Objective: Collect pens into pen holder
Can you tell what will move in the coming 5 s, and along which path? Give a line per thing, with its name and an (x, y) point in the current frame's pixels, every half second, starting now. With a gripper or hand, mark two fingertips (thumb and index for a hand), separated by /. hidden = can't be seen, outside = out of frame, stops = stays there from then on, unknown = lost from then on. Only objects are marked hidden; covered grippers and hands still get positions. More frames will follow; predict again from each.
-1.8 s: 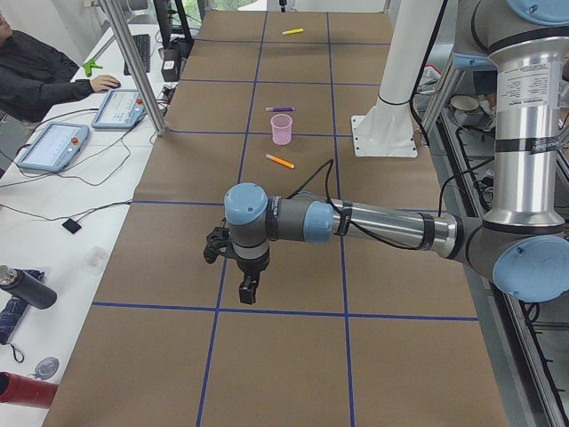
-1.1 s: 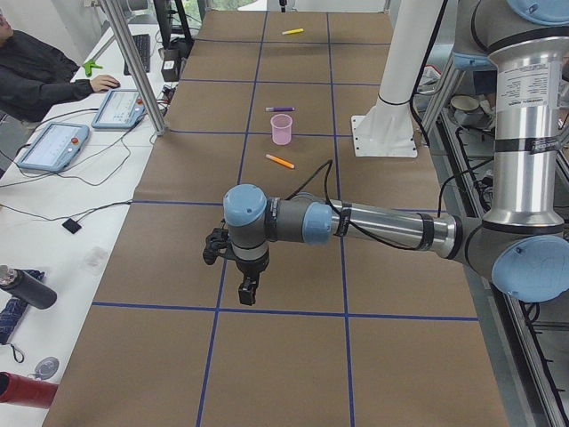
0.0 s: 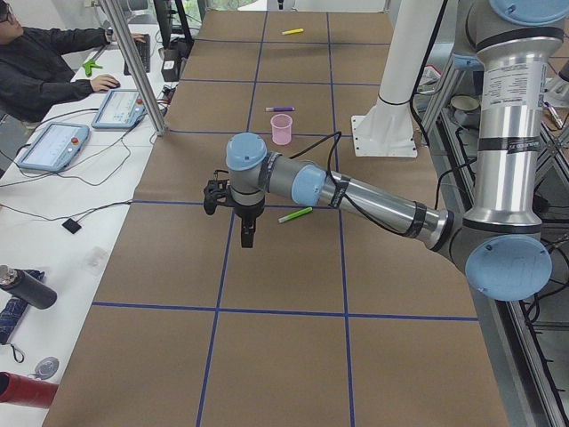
green pen: (295, 214) (295, 214) (295, 214) (295, 214) (295, 214) (295, 214) (295, 214) (296, 215) (297, 215) (290, 192) (273, 157)
hand on the left: (138, 41)/(146, 38) (138, 41)/(146, 39) (137, 42)/(145, 40) (134, 43)/(141, 39) (105, 37)/(108, 32) (75, 31)/(74, 24) (50, 27)/(45, 18) (44, 26)/(38, 18) (39, 26)/(30, 19) (36, 25)/(26, 17) (36, 24)/(25, 16)
hand on the right: (112, 79)/(120, 83) (112, 79)/(120, 83) (112, 79)/(120, 83) (112, 79)/(120, 83) (112, 79)/(120, 83) (112, 79)/(120, 83) (110, 78)/(118, 83) (100, 74)/(108, 78) (91, 69)/(97, 73) stops
robot's left gripper: (250, 243)/(253, 216) (268, 220)/(263, 197) (283, 214)/(277, 195) (286, 217)/(280, 199) (284, 219)/(279, 204) (287, 221)/(283, 208) (289, 222)/(285, 211) (288, 223)/(286, 214) (288, 221)/(287, 217) (287, 203)/(286, 200) (261, 159)/(260, 155)

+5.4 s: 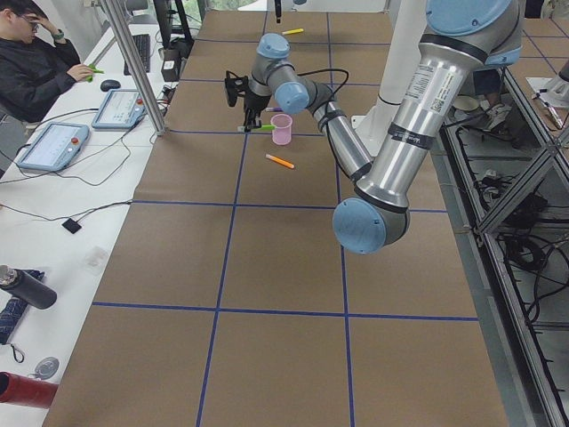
green pen: (257, 128) (256, 109) (255, 90) (256, 88) (258, 90) (258, 90) (258, 90) (258, 90) (258, 90) (259, 94) (260, 101)
yellow pen: (293, 31) hidden hidden hidden (293, 31) (293, 31) (293, 31) (293, 32) (293, 32) (289, 28) (283, 22)
hand on the left: (37, 23)/(27, 17) (37, 20)/(27, 12) (37, 17)/(28, 8) stops
robot's left gripper: (242, 120)/(241, 117) (241, 91)/(241, 87) (244, 86)/(245, 83) (244, 88)/(244, 85) (249, 89)/(249, 86) (249, 88)/(250, 85) (250, 88)/(250, 85) (250, 88)/(250, 85) (250, 88)/(250, 85) (251, 91)/(252, 88) (257, 96)/(257, 93)
robot's right gripper: (281, 26)/(279, 19) (282, 30)/(281, 22) (287, 31)/(284, 24) (290, 32)/(286, 25) (291, 33)/(288, 27) (291, 35)/(287, 29) (291, 36)/(288, 31) (291, 35)/(290, 34) (291, 35)/(290, 34) (282, 31)/(281, 29) (275, 22)/(275, 21)

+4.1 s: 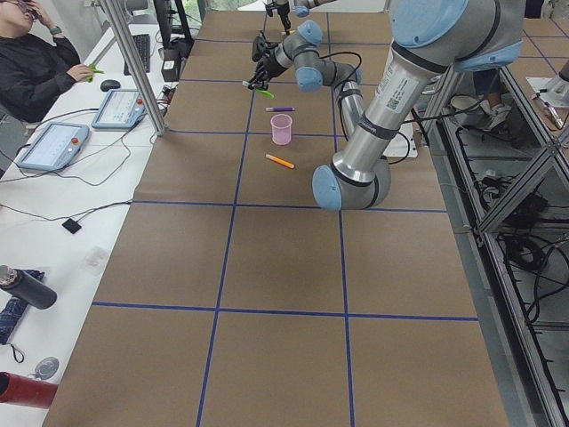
green pen: (258, 90) (259, 96) (261, 103) (262, 109) (272, 114) (277, 119) (281, 125) hidden hidden hidden hidden
yellow pen: (293, 32) (287, 26) (281, 21) (276, 15) (273, 11) (271, 6) (269, 0) (261, 3) (253, 6) (250, 14) (250, 23)
robot's left gripper: (250, 89)/(250, 85) (253, 92)/(254, 88) (256, 99)/(256, 96) (255, 107)/(255, 104) (265, 111)/(266, 108) (270, 112)/(270, 109) (271, 113)/(273, 102) (265, 123)/(268, 106) (259, 140)/(263, 124) (266, 151)/(273, 137) (271, 156)/(280, 144)
robot's right gripper: (289, 35)/(289, 34) (279, 28)/(279, 27) (274, 20)/(274, 19) (272, 17)/(271, 16) (269, 13)/(268, 12) (265, 8)/(264, 7) outside outside outside (244, 13)/(243, 12) (246, 24)/(245, 23)

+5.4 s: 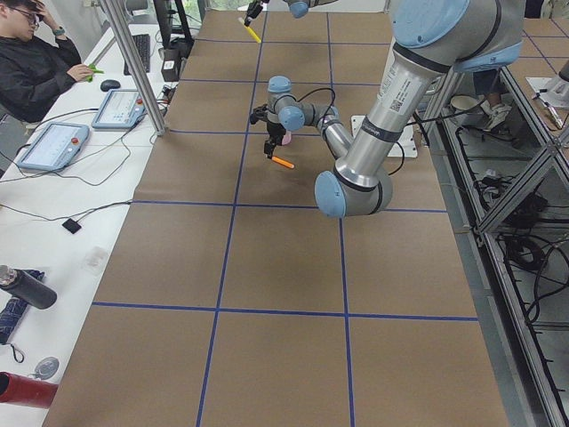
orange pen: (280, 161) (280, 161) (280, 161) (279, 162) (277, 160) (271, 156) (260, 150) (249, 153) stops
yellow pen: (250, 30) (250, 33) (251, 36) (251, 37) (250, 36) (250, 39) (252, 49) (260, 74) hidden hidden hidden
robot's left gripper: (270, 158)/(280, 147) (270, 162)/(279, 151) (270, 164)/(277, 156) (273, 162)/(275, 160) (273, 160)/(275, 158) (264, 156)/(266, 154) (251, 150)/(253, 147) (240, 153)/(242, 150) stops
robot's right gripper: (247, 28)/(246, 28) (247, 31)/(246, 31) (248, 34)/(247, 34) (248, 34)/(247, 34) (248, 33)/(246, 33) (247, 33)/(246, 33) (249, 47)/(247, 47) (257, 72)/(255, 72) (263, 89)/(261, 88) (268, 101)/(266, 100) (271, 108)/(269, 106)

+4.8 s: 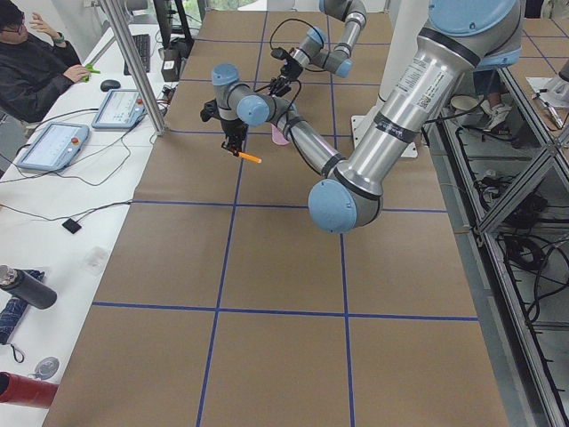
orange pen: (245, 156) (245, 144) (245, 132) (244, 115) (251, 103) (270, 104) (277, 104) (280, 104) (277, 108) (274, 112) (271, 116)
hand on the left: (31, 26)/(33, 14) (33, 30)/(31, 21) (35, 35)/(30, 28) stops
robot's left gripper: (237, 156)/(239, 153) (237, 155)/(240, 153) (237, 137)/(239, 135) (230, 107)/(232, 104) (246, 104)/(247, 101) (266, 103)/(266, 100) (276, 99)/(277, 96) (273, 102)/(274, 99) (266, 105)/(268, 102) (265, 110)/(266, 107) (264, 112)/(266, 108)
robot's right gripper: (271, 107)/(269, 105) (274, 109)/(269, 105) (275, 104)/(268, 98) (268, 85)/(267, 78) (269, 81)/(271, 71) (271, 81)/(274, 72) (271, 83)/(275, 73) stops

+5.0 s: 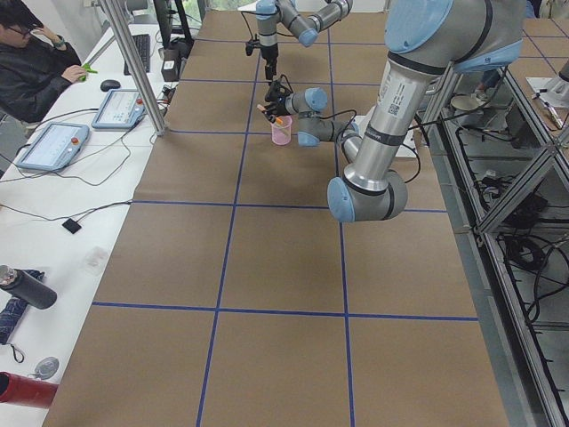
robot's left gripper: (264, 112)/(266, 109) (262, 109)/(269, 97) (252, 115)/(261, 97) (233, 127)/(241, 107) (222, 146)/(231, 126) stops
robot's right gripper: (273, 87)/(276, 77) (273, 87)/(276, 77) (275, 91)/(277, 81) (277, 100)/(278, 90) (278, 106)/(278, 95) (275, 112)/(275, 103) (274, 112)/(274, 105) stops

